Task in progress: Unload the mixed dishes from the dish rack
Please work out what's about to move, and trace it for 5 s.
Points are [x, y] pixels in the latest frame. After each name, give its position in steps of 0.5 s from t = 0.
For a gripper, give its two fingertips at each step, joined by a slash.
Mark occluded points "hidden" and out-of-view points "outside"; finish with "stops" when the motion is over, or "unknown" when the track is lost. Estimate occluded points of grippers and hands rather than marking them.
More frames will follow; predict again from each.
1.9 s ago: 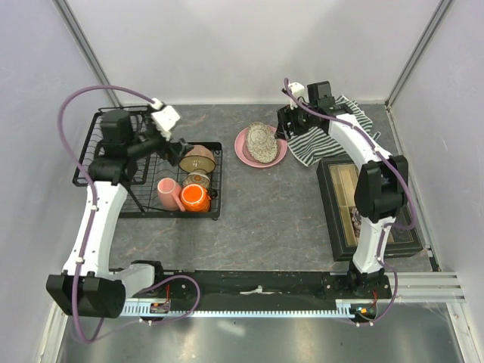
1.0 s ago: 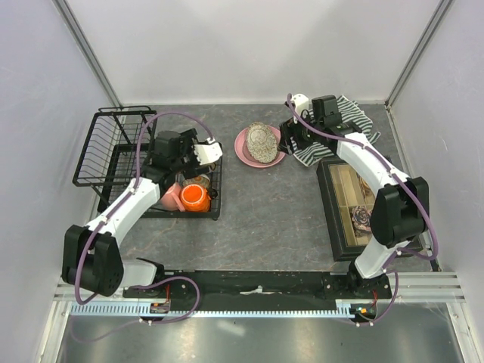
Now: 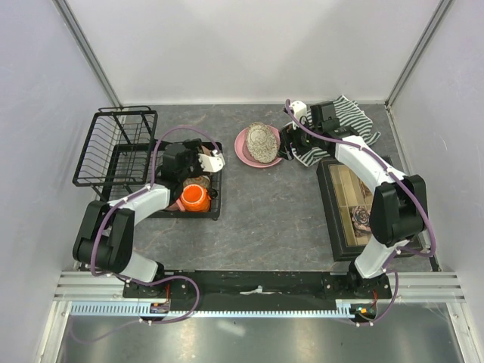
brown ceramic bowl: [197, 160] [197, 160] [197, 160] [197, 159] [197, 159] [197, 158] [196, 156] [195, 150] [198, 129] [206, 147] [216, 157]
robot's left gripper: [189, 140]/[197, 160] [190, 142]/[197, 158] [192, 146]/[196, 156] [191, 148]/[192, 150] [190, 149]/[191, 151] [188, 147]/[189, 149] [184, 148]/[186, 150] [183, 141]/[184, 142] [177, 117]/[179, 118] [188, 135]/[190, 136] [201, 145]/[203, 147]
robot's right gripper: [278, 155]/[292, 146] [278, 156]/[291, 148] [278, 158]/[292, 150] [279, 159]/[292, 151] [280, 159]/[293, 152] [281, 162]/[293, 155] [281, 162]/[294, 155] [282, 162]/[295, 155] [281, 162]/[294, 156] [245, 163]/[256, 151] [227, 156]/[239, 143]

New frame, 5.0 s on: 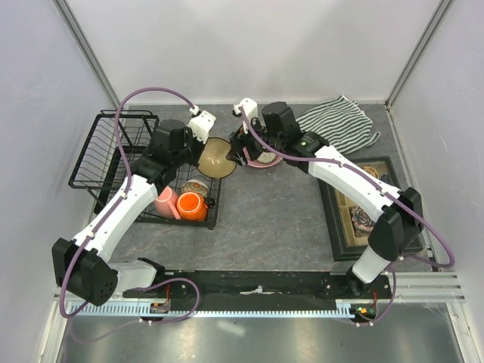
brown ceramic bowl: [216, 157] [219, 159] [233, 166] [268, 170] [287, 180] [288, 183] [287, 179] stops
robot's left gripper: [201, 146]/[204, 147] [204, 148]/[206, 150] [193, 133]/[214, 146] [195, 132]/[215, 152] [199, 146]/[215, 167] [200, 148]/[216, 169] [201, 149]/[216, 170] [201, 149]/[216, 170] [197, 148]/[212, 171] [191, 170]/[201, 195] [198, 176]/[202, 202]
robot's right gripper: [227, 156]/[239, 143] [228, 152]/[233, 147] [239, 154]/[243, 150] [277, 156]/[281, 154] [292, 174]/[295, 171] [292, 178]/[294, 176] [289, 172]/[291, 170] [287, 171]/[291, 168] [287, 166]/[296, 159] [290, 148]/[302, 136] [290, 156]/[303, 145]

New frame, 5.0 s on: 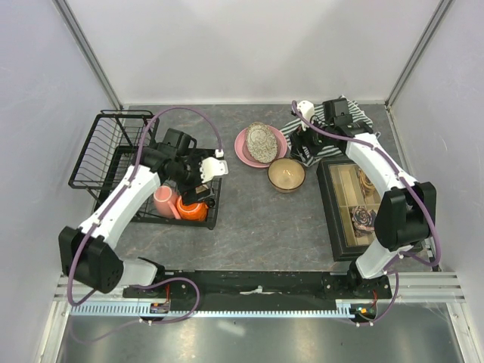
robot's left gripper: [198, 176]/[202, 202] [207, 180]/[210, 204] [204, 183]/[207, 207] [204, 186]/[206, 210] [208, 186]/[211, 207] [209, 191]/[211, 207] [211, 192]/[212, 207] [210, 196]/[211, 210] [208, 198]/[209, 211] [208, 201]/[208, 208] [208, 204]/[208, 208]
robot's right gripper: [290, 157]/[302, 145] [289, 160]/[302, 148] [289, 161]/[302, 149] [289, 162]/[301, 151] [289, 163]/[301, 152] [288, 165]/[301, 153] [288, 165]/[301, 154] stops

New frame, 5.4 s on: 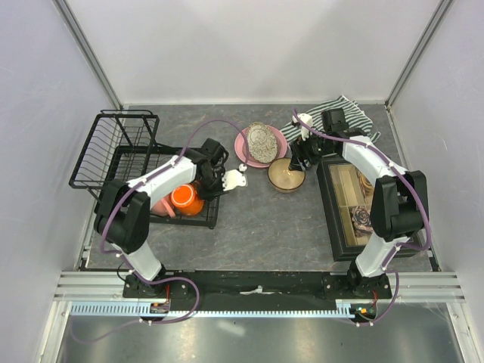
orange mug: [188, 200] [191, 196] [192, 198] [194, 200] [195, 199] [196, 197] [199, 191] [205, 189] [210, 188] stops
robot's left gripper: [210, 197]/[211, 201] [212, 189]/[213, 193] [209, 188]/[210, 192] [207, 188]/[208, 192] [205, 186]/[206, 190] [204, 183]/[204, 187] [202, 176]/[204, 180] [206, 175]/[207, 179] [209, 174]/[211, 178] stops
robot's right gripper: [289, 169]/[301, 159] [289, 169]/[300, 159] [289, 170]/[300, 160] [289, 170]/[300, 160] [286, 171]/[297, 162] [272, 175]/[281, 167] [245, 172]/[251, 162] [233, 176]/[238, 168] [225, 181]/[229, 172] [220, 185]/[224, 176] [215, 193]/[218, 184]

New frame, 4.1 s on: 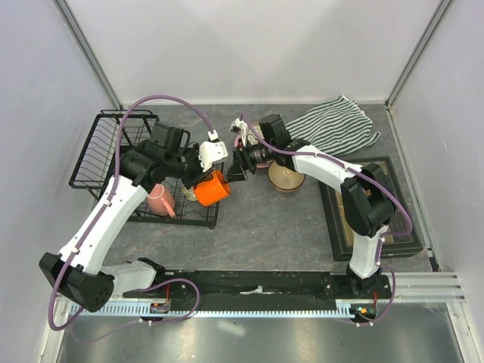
orange mug: [211, 188] [212, 189] [214, 189] [217, 188] [225, 185] [232, 182] [252, 182] [276, 187] [293, 208] [291, 217] [289, 219]
robot's left gripper: [210, 174]/[211, 178] [211, 174]/[212, 179] [210, 172]/[212, 176] [211, 175]/[213, 180] [207, 166]/[212, 180] [201, 156]/[210, 178] [201, 158]/[210, 180] [200, 159]/[210, 179] [201, 159]/[211, 178] [197, 158]/[208, 177] [195, 158]/[206, 177]
robot's right gripper: [224, 182]/[228, 173] [219, 187]/[222, 178] [214, 193]/[216, 187] [215, 190]/[216, 188] [217, 189]/[218, 187] [232, 182]/[233, 179] [261, 175]/[262, 172] [284, 182]/[286, 179] [299, 202]/[300, 199] [296, 210]/[297, 207] [294, 212]/[295, 209]

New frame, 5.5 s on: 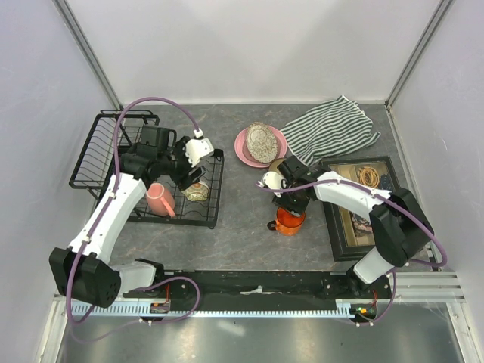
robot's left gripper: [189, 161]/[199, 180] [181, 165]/[188, 186] [170, 178]/[166, 201] [173, 192]/[163, 212] [175, 197]/[165, 211] [172, 200]/[164, 212] [173, 204]/[167, 213] [177, 202]/[171, 211] [180, 199]/[175, 208] [180, 198]/[174, 208] [179, 202]/[176, 208]
robot's right gripper: [292, 216]/[296, 207] [286, 208]/[294, 193] [282, 202]/[291, 186] [283, 201]/[292, 184] [284, 203]/[293, 186] [284, 205]/[293, 188] stops

